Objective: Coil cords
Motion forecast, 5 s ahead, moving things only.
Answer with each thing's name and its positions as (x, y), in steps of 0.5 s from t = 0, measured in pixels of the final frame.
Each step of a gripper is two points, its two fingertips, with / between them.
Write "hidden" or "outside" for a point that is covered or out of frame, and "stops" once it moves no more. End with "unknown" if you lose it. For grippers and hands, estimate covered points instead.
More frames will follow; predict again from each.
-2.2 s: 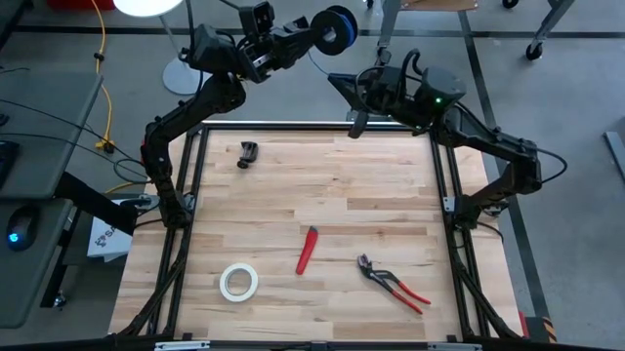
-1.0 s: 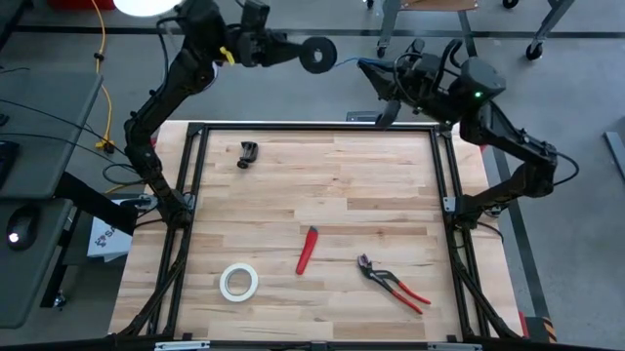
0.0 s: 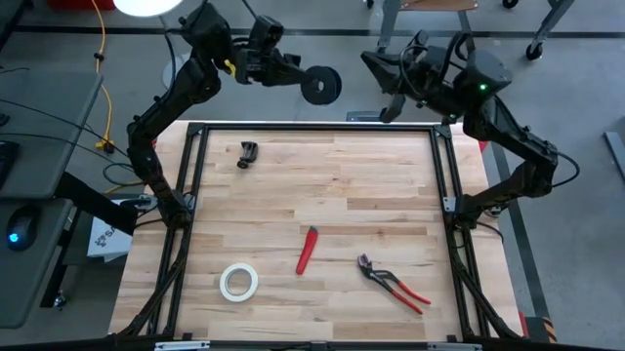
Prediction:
black spool of blue wire: (320, 85) (320, 76) (319, 67) (318, 59) (310, 37) (304, 46) (309, 87) (327, 109) (340, 98) (334, 53) (328, 8)
robot's left gripper: (312, 78)/(312, 78) (308, 72)/(308, 72) (307, 56)/(307, 56) (307, 53)/(307, 53) (299, 35)/(299, 35) (293, 39)/(293, 39) (298, 79)/(298, 79) (315, 114)/(315, 114) (328, 107)/(328, 107) (323, 76)/(323, 76) (318, 18)/(318, 18)
robot's right gripper: (363, 53)/(363, 53) (354, 73)/(356, 69) (311, 92)/(316, 79) (305, 89)/(309, 83) (322, 87)/(322, 87) (333, 90)/(333, 90) (343, 80)/(343, 80) (341, 81)/(341, 81) (337, 80)/(339, 75) (331, 74)/(335, 64) (316, 69)/(319, 60)

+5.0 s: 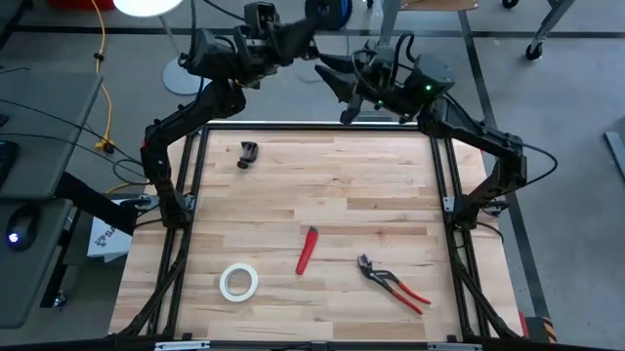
black spool of blue wire: (328, 8) hidden hidden hidden (298, 9) (301, 12) (309, 17) (309, 17) (307, 9) (316, 6) (322, 5)
robot's left gripper: (318, 18)/(318, 18) outside outside outside (287, 18)/(287, 18) (295, 29)/(295, 29) (300, 32)/(300, 32) (301, 33)/(301, 33) (298, 23)/(298, 23) (302, 15)/(302, 15) (323, 26)/(323, 26)
robot's right gripper: (316, 69)/(319, 60) (314, 67)/(314, 65) (316, 63)/(318, 57) (318, 65)/(320, 57) (312, 60)/(311, 55) (310, 61)/(310, 57) (308, 58)/(307, 56) (307, 61)/(306, 59) (316, 60)/(316, 60) (328, 53)/(328, 53) (319, 74)/(319, 74)

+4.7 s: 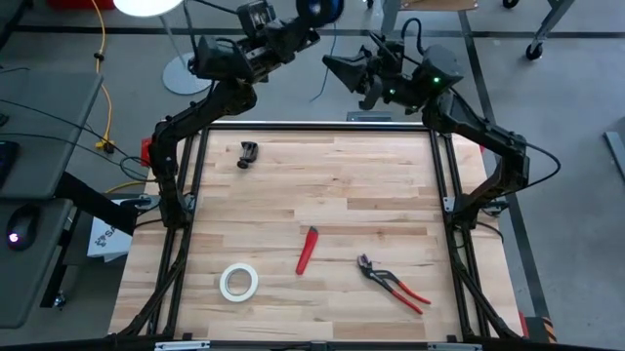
black spool of blue wire: (319, 5) (323, 6) (327, 7) (319, 21) (309, 51) (302, 90) (314, 126) (331, 143) (323, 166) (305, 193) (300, 206)
robot's left gripper: (312, 16)/(312, 16) (329, 29)/(329, 29) (328, 21)/(328, 21) (309, 30)/(309, 30) (298, 51)/(298, 51) (289, 94)/(289, 94) (302, 131)/(302, 131) (325, 143)/(325, 143) (310, 166)/(310, 166) (296, 198)/(296, 198) (295, 213)/(295, 213)
robot's right gripper: (325, 58)/(325, 58) (317, 84)/(317, 84) (311, 104)/(311, 104) (318, 100)/(318, 100) (327, 97)/(327, 97) (329, 99)/(329, 99) (328, 110)/(329, 109) (317, 102)/(319, 100) (337, 82)/(340, 78) (382, 141)/(388, 136) (383, 165)/(388, 165)

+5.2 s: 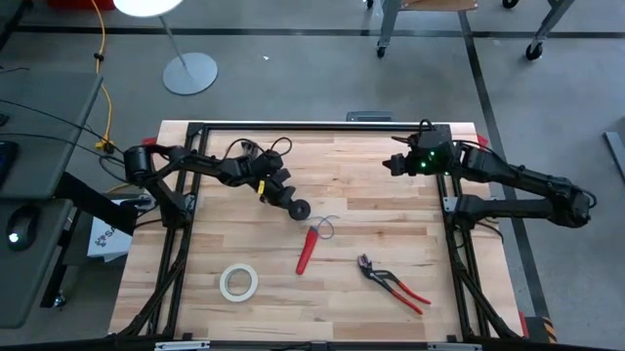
robot's left gripper: (294, 211)/(295, 211) (292, 203)/(297, 202) (284, 218)/(289, 217) (279, 169)/(280, 170) (266, 206)/(266, 207) (262, 212)/(262, 212) stops
robot's right gripper: (383, 163)/(388, 163) (387, 172)/(393, 171) (387, 172)/(392, 171) (380, 162)/(383, 161) (379, 150)/(379, 150) (388, 159)/(388, 159) (392, 165)/(392, 165) (382, 202)/(382, 202) (379, 204)/(379, 204) (381, 212)/(381, 212) (394, 200)/(394, 200)

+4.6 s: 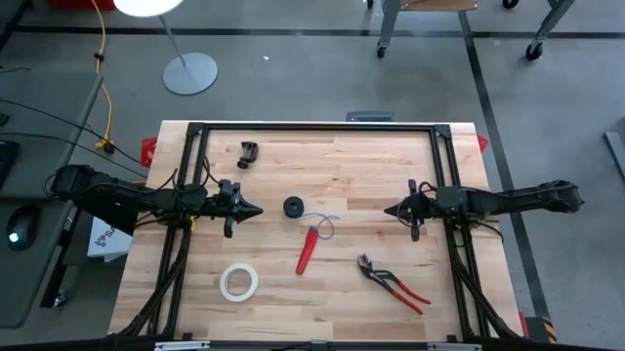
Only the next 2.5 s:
robot's left gripper: (262, 212)/(262, 212) (263, 212)/(263, 212) (260, 212)/(260, 212) (243, 200)/(243, 200) stops
robot's right gripper: (383, 211)/(383, 211) (395, 199)/(395, 199) stops

